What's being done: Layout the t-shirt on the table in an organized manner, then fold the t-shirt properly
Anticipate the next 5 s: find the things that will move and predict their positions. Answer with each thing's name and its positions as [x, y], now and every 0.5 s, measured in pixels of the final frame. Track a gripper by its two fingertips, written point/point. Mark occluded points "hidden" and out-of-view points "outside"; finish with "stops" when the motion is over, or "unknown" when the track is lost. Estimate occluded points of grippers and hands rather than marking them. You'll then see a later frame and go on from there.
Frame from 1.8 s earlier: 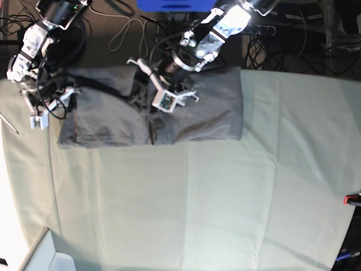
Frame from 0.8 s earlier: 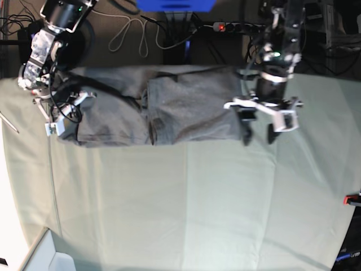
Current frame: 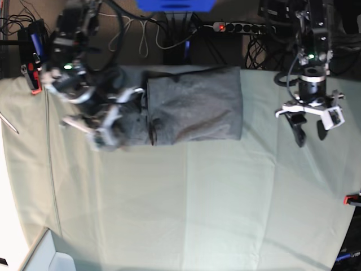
grey t-shirt: [172, 106] [187, 106] [199, 105] [203, 103] stops
robot's left gripper: [320, 137]/[301, 143] [336, 125]/[318, 133] [340, 120]/[323, 128] [338, 116]/[321, 123] [329, 119]/[312, 127] [343, 118]/[327, 126] [351, 110]/[335, 119] [351, 109]/[336, 117] [331, 98]/[316, 107] [280, 121]/[255, 131] [252, 135]/[243, 138]
robot's right gripper: [122, 130]/[120, 131] [201, 127]/[199, 129] [242, 108]/[241, 110] [248, 105]/[240, 121] [211, 123]/[197, 140] [218, 82]/[214, 89] [220, 98]/[216, 105] [233, 71]/[230, 77] [214, 100]/[209, 107] [174, 111]/[168, 117] [164, 106]/[159, 111]

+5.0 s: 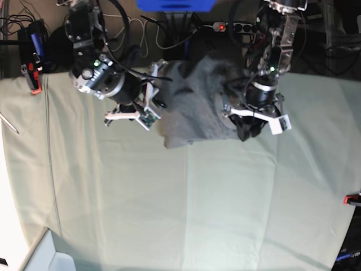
grey t-shirt: [205, 103] [205, 103] [205, 103] [205, 103] [206, 104] [206, 104] [204, 104] [201, 103] [196, 103] [192, 104] [182, 129]
robot's left gripper: [252, 135]/[243, 138] [250, 155]/[249, 156] [261, 130]/[244, 136] [260, 121]/[244, 127] [247, 128]/[246, 128] [248, 138]/[241, 141] [251, 120]/[228, 127] [250, 109]/[227, 116] [249, 102]/[227, 109] [223, 106]/[216, 108] [209, 148]/[205, 148]
robot's right gripper: [164, 106]/[159, 111] [164, 106]/[159, 111] [162, 107]/[157, 112] [162, 107]/[157, 112] [162, 107]/[156, 113] [165, 109]/[160, 114] [195, 101]/[190, 107] [172, 112]/[167, 117] [157, 117]/[152, 121] [152, 129]/[145, 134] [134, 129]/[127, 133]

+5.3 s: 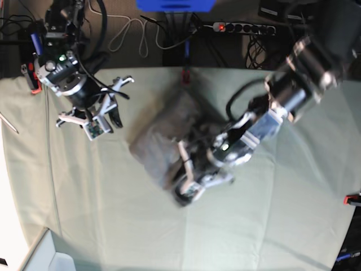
grey t-shirt: [175, 144] [156, 142] [153, 144] [154, 147] [155, 150] stops
robot's left gripper: [189, 171]/[186, 169] [146, 157]/[145, 153] [148, 186]/[143, 173] [171, 229]/[157, 210] [271, 174]/[251, 171] [224, 167]/[204, 167] [209, 158]/[190, 159] [186, 172]/[184, 172] [186, 191]/[186, 191] [209, 166]/[183, 174] [200, 161]/[173, 169]
robot's right gripper: [121, 125]/[114, 129] [115, 121]/[108, 125] [117, 122]/[110, 126] [117, 132]/[110, 136] [136, 135]/[129, 139] [147, 133]/[140, 137] [146, 129]/[140, 133] [146, 129]/[139, 134] [143, 129]/[137, 133] [143, 129]/[137, 133] [144, 125]/[137, 129]

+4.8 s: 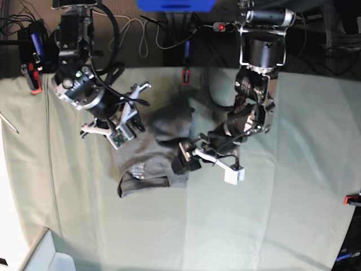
grey t-shirt: [154, 150] [154, 150] [154, 150] [154, 150] [154, 151] [156, 156] [157, 158] [158, 155] [159, 150] [158, 148] [158, 147]
robot's left gripper: [204, 160]/[177, 168] [193, 160]/[178, 165] [185, 187]/[185, 188] [200, 181]/[186, 186] [190, 161]/[179, 165] [187, 185]/[185, 185] [188, 191]/[187, 192] [185, 185]/[181, 186] [188, 185]/[184, 186] [193, 186]/[189, 187] [216, 196]/[203, 202]
robot's right gripper: [143, 129]/[137, 133] [144, 124]/[138, 129] [144, 124]/[138, 129] [143, 124]/[137, 128] [144, 124]/[137, 129] [144, 125]/[137, 129] [144, 125]/[137, 129] [154, 143]/[147, 147] [179, 131]/[175, 133] [161, 146]/[157, 148] [139, 134]/[135, 136]

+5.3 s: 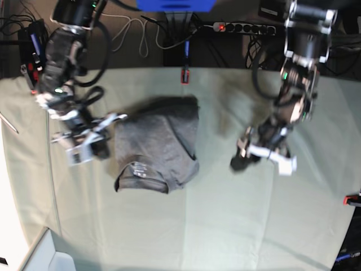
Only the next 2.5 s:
robot's left gripper: [246, 165]/[234, 171] [222, 128]/[210, 135] [239, 129]/[226, 135] [252, 63]/[243, 65] [255, 24]/[249, 26] [250, 13]/[244, 15]
robot's right gripper: [113, 153]/[108, 154] [117, 132]/[106, 134] [97, 125]/[85, 127] [74, 76]/[64, 76] [102, 30]/[101, 30] [133, 8]/[132, 8]

